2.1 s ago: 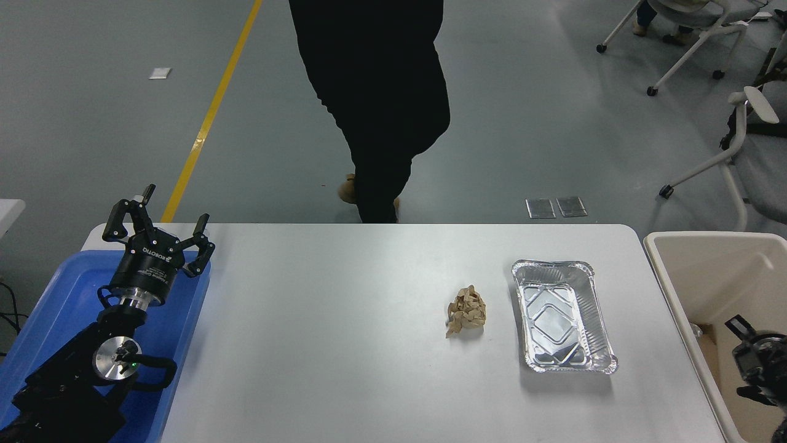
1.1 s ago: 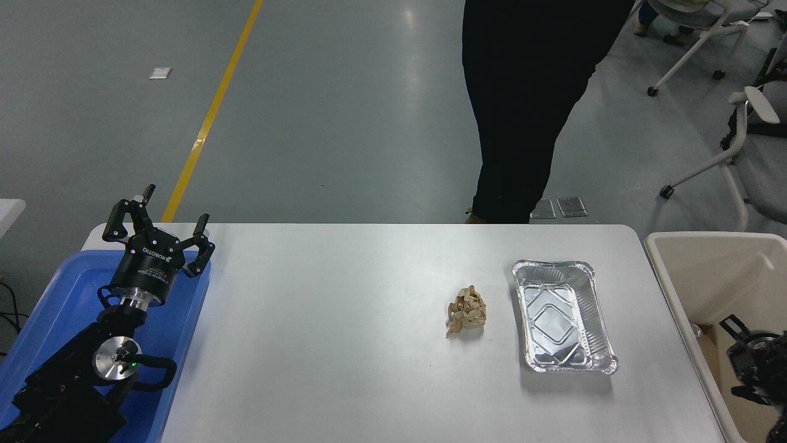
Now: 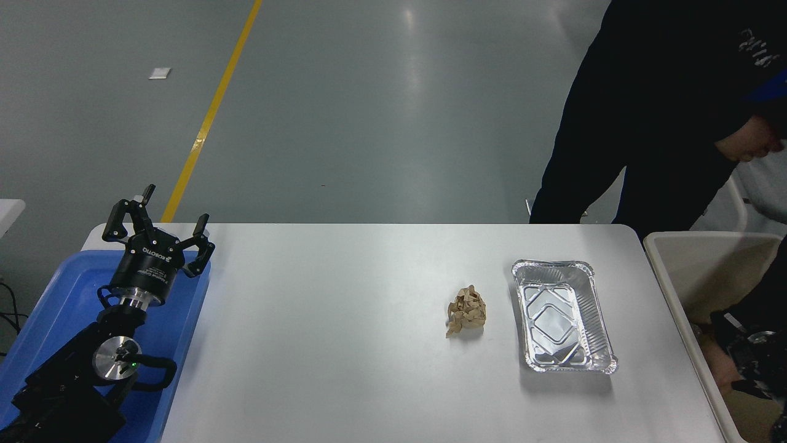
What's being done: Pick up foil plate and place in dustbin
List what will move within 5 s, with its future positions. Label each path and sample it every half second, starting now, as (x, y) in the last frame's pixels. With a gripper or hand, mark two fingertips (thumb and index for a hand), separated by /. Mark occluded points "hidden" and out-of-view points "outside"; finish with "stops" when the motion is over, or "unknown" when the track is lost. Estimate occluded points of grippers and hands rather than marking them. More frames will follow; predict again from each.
human hand: (745, 155)/(726, 158) (720, 185)/(699, 184) (781, 74)/(773, 95) (748, 28)/(734, 44) (692, 15)/(686, 37) (652, 20)/(643, 35) (571, 16)/(565, 28) (479, 5)/(475, 12) outside outside outside
robot's right gripper: (743, 329)/(770, 355) (751, 332)/outside (740, 331)/(781, 383) (711, 262)/(752, 310) (637, 179)/(690, 209) (570, 161)/(633, 176) (553, 180)/(618, 191) (565, 230)/(625, 242) (584, 276)/(638, 286) (585, 302)/(635, 310) (589, 314)/(624, 321)

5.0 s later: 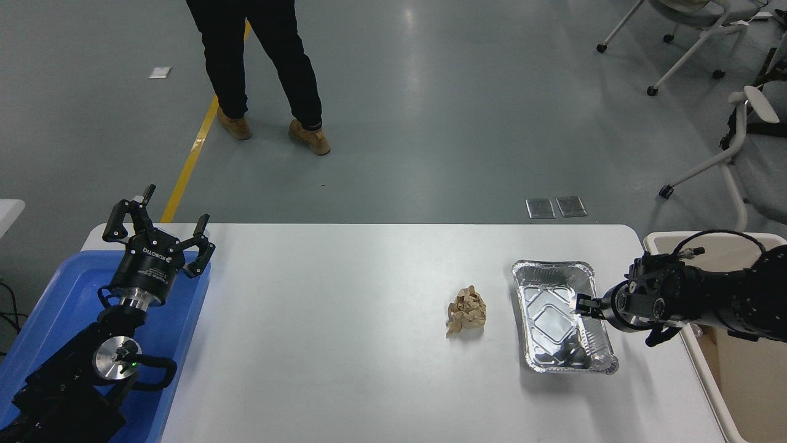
aluminium foil tray: (562, 316) (557, 313) (569, 289) (604, 219) (630, 136) (677, 98) (753, 108) (782, 159) (779, 228) (768, 305) (768, 394)
robot's right gripper: (589, 314)/(624, 321) (593, 324)/(593, 324) (601, 307)/(601, 307) (637, 235)/(637, 235) (661, 159)/(661, 159) (696, 129)/(696, 129) outside outside outside outside outside

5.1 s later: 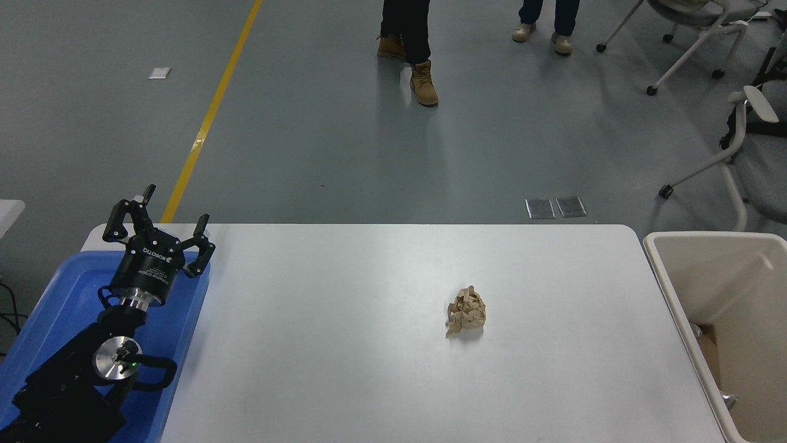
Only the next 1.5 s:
robot's right gripper: outside (700, 167)/(742, 203) (600, 148)/(651, 175) (594, 214)/(657, 239)

